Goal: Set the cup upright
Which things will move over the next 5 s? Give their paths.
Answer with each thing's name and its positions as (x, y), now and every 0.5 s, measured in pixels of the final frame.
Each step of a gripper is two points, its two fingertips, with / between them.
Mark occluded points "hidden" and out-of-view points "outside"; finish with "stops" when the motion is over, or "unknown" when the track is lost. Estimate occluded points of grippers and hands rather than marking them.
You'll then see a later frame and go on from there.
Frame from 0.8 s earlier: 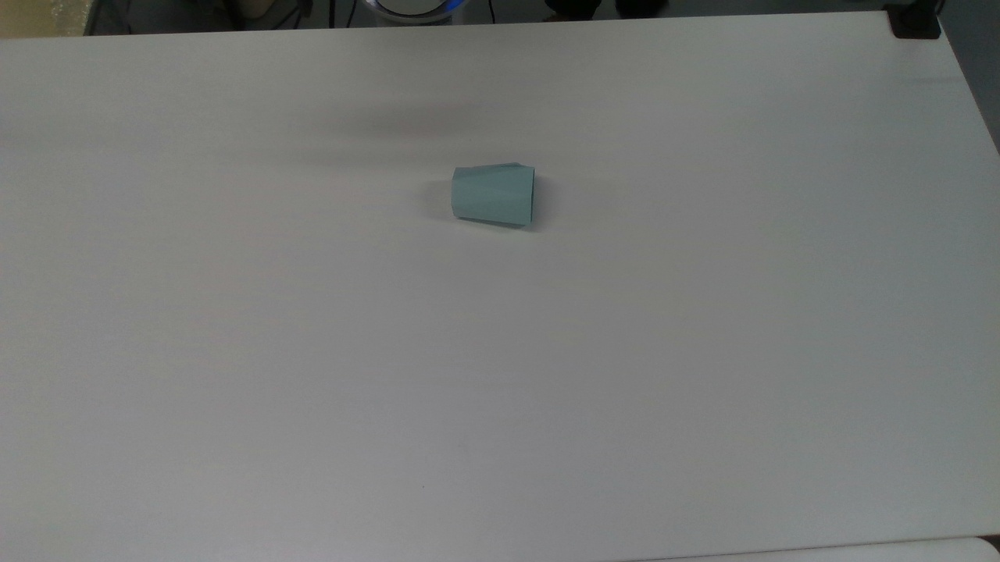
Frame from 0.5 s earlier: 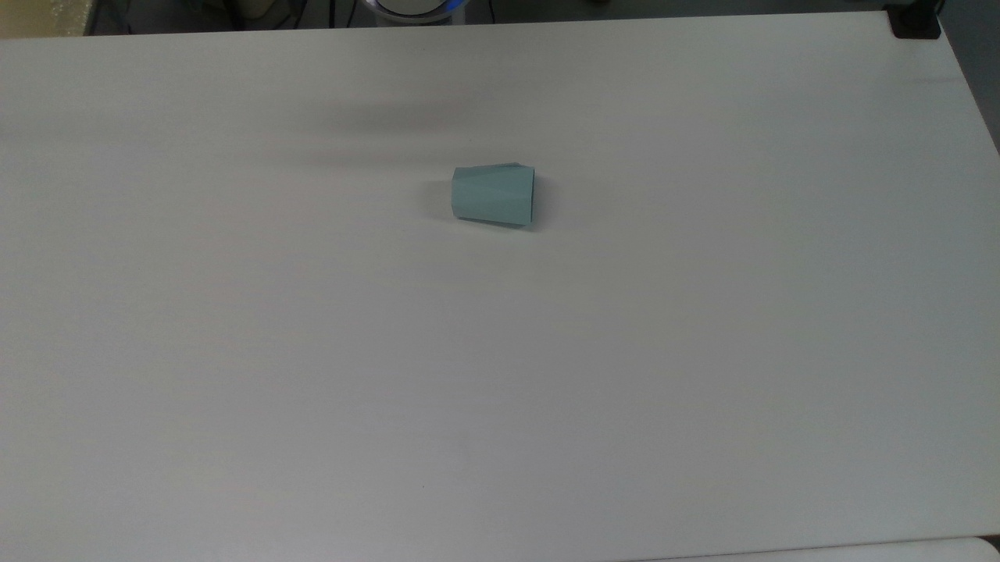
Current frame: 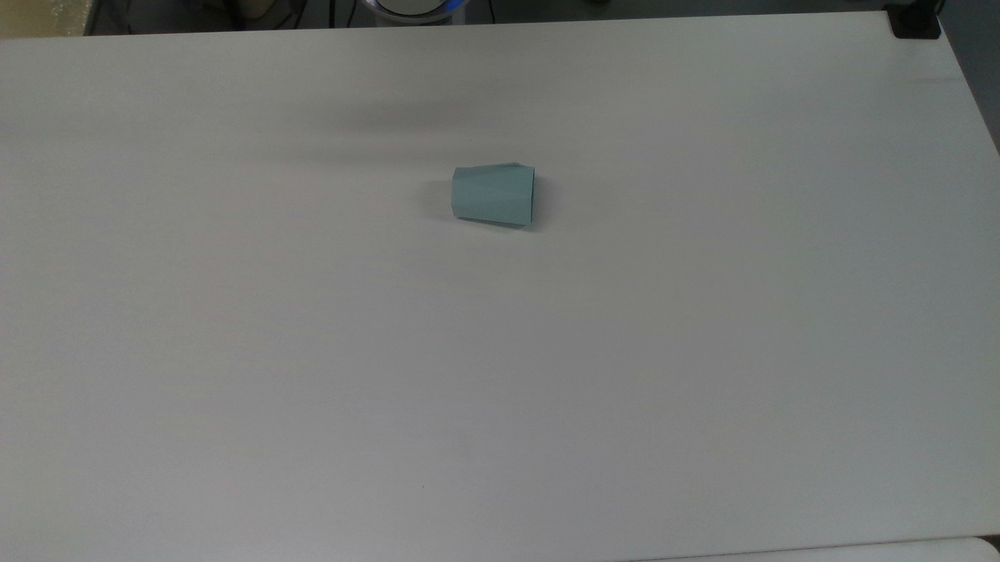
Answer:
black two-finger gripper: outside (350, 25)/(455, 45) (456, 98)/(533, 122) (514, 142)/(571, 167) (516, 172)/(565, 196) (506, 182)/(544, 205) (498, 188)/(521, 206) (498, 187)/(503, 192) (491, 190)/(495, 195) (473, 173)/(477, 177) (454, 191)/(460, 195)

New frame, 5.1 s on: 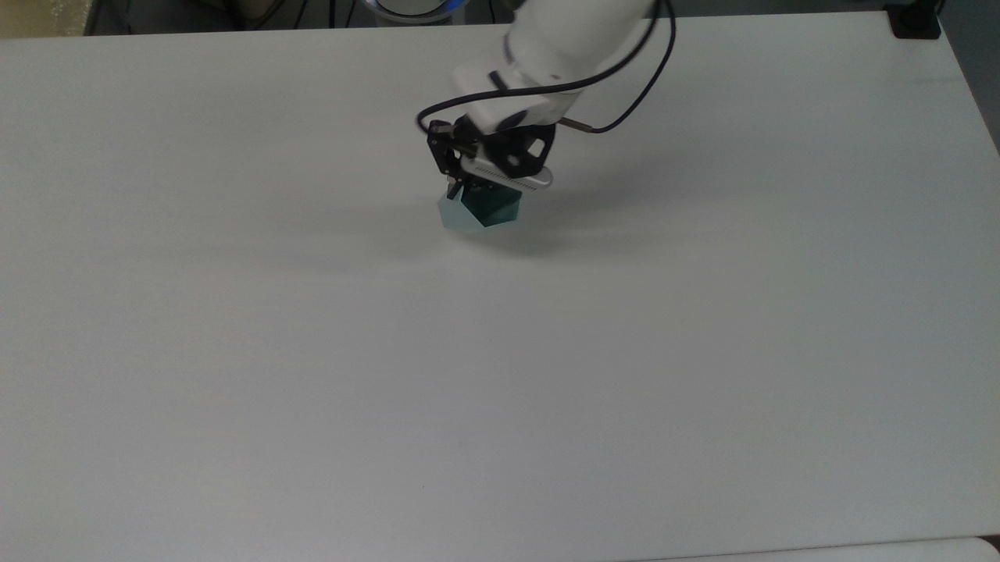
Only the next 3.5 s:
teal faceted cup: (478, 200) (466, 180) (442, 214) stops
black two-finger gripper: (450, 197)/(456, 200) (426, 191)/(433, 193) (403, 219)/(412, 222) (405, 222)/(413, 225) (405, 222)/(416, 225) (390, 214)/(437, 220) (363, 180)/(441, 193) (336, 140)/(422, 155)

